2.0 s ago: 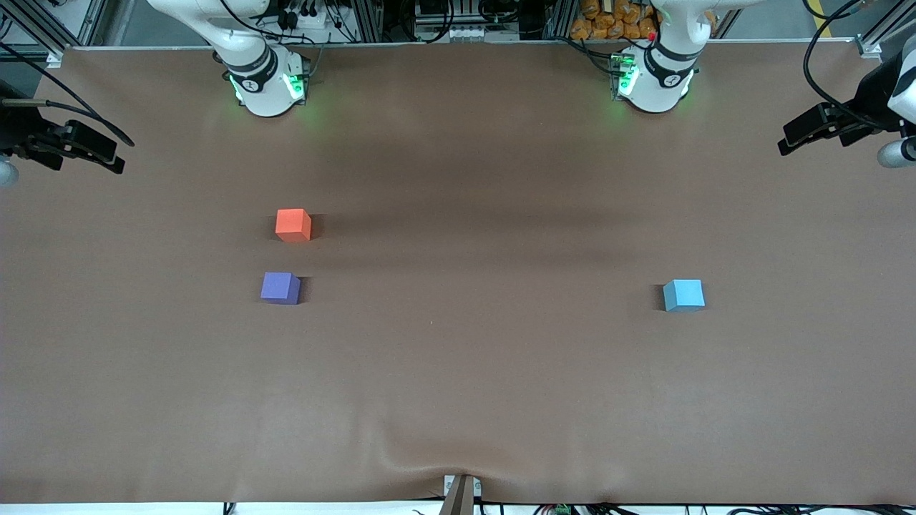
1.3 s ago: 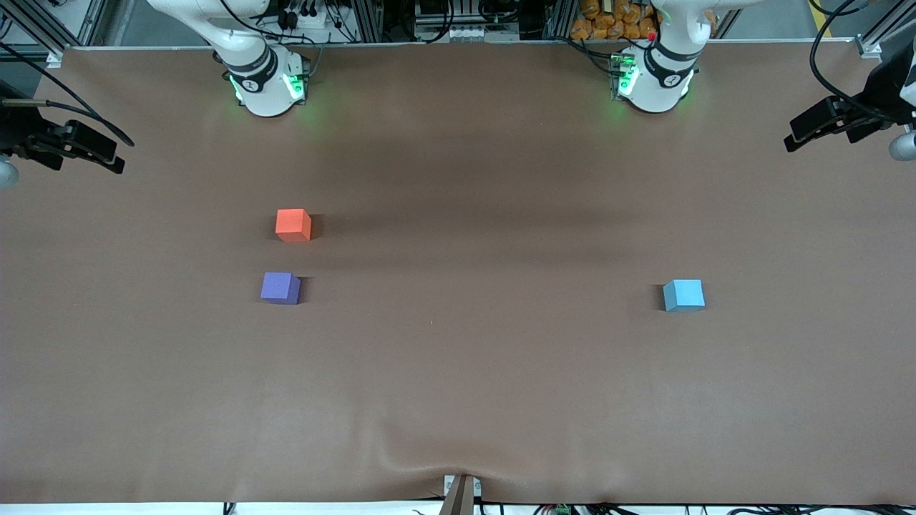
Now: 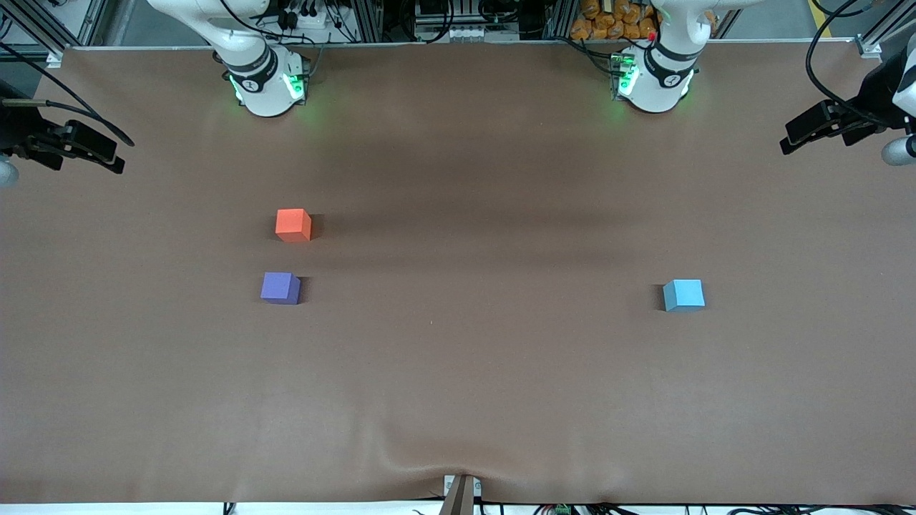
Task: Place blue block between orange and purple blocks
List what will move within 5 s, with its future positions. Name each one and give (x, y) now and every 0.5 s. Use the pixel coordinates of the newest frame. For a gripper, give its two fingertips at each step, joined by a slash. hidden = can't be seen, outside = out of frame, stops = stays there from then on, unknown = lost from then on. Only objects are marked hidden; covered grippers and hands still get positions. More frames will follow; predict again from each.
robot's left gripper: (786, 149)/(842, 141) (787, 149)/(843, 140) (787, 149)/(843, 140) (787, 149)/(843, 140) (788, 149)/(844, 140) (789, 149)/(845, 140) (789, 149)/(845, 140) (789, 149)/(845, 140) (786, 154)/(842, 145) (778, 196)/(830, 186) (737, 273)/(783, 265)

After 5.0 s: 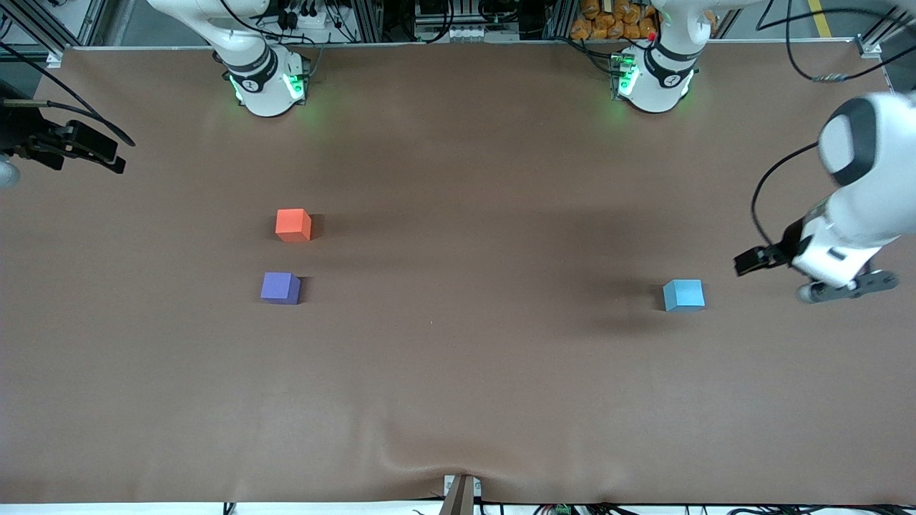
blue block: (684, 295) (684, 295) (684, 295) (684, 295) (684, 295) (673, 298) (617, 298) hidden hidden hidden hidden
robot's left gripper: (740, 271)/(786, 262) (705, 282)/(746, 276) (686, 280)/(726, 277) (680, 285)/(718, 283) (674, 294)/(712, 292) (669, 297)/(698, 296) (603, 296)/(628, 301) (509, 270)/(533, 276) (441, 255)/(463, 263) (418, 249)/(445, 256) (439, 246)/(483, 252)

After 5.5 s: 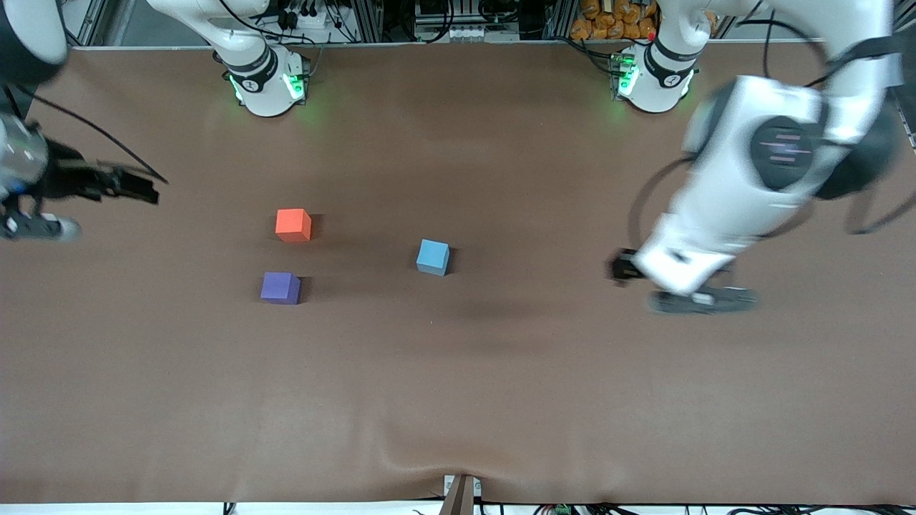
blue block: (434, 257) (434, 257) (434, 257) (434, 257) (434, 257) (434, 257) (426, 259) (371, 264) (304, 251) (277, 247) (276, 251)
robot's left gripper: (617, 280)/(670, 279) (763, 294)/(820, 293) (780, 254)/(835, 250) (791, 219)/(849, 213) (795, 200)/(856, 194) (791, 203)/(852, 198) (791, 204)/(851, 199) (791, 206)/(851, 201) (788, 209)/(848, 204) stops
robot's right gripper: (101, 194)/(153, 196) (172, 246)/(220, 247) (311, 252)/(354, 259) (387, 258)/(426, 264) (407, 248)/(444, 255) (411, 250)/(447, 257) (417, 254)/(440, 257) (363, 258)/(389, 263) (283, 234)/(309, 236) (259, 239)/(283, 241) (265, 243)/(289, 245)

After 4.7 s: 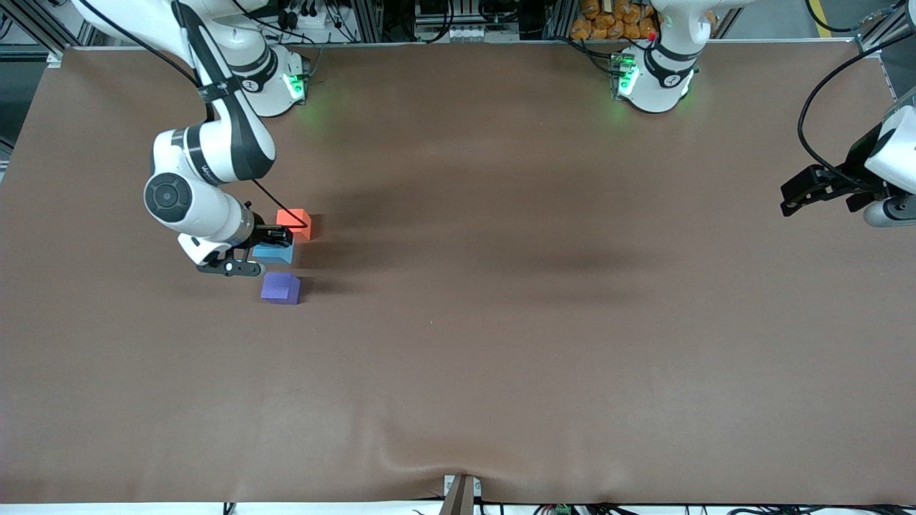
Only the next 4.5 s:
robot's left gripper: (787, 211)/(846, 207) (786, 211)/(846, 207) (783, 206)/(844, 202) (775, 187)/(836, 185) (770, 186)/(831, 184) (769, 187)/(830, 185) (769, 187)/(829, 186) (771, 186)/(832, 185) (775, 185)/(836, 184) (781, 181)/(840, 179)
robot's right gripper: (261, 241)/(285, 242) (266, 243)/(289, 244) (270, 247)/(293, 249) (274, 249)/(296, 250) (272, 248)/(298, 250) (261, 249)/(298, 251) (210, 276)/(254, 280) (118, 225)/(168, 233) (63, 180)/(120, 183) (71, 162)/(127, 165)

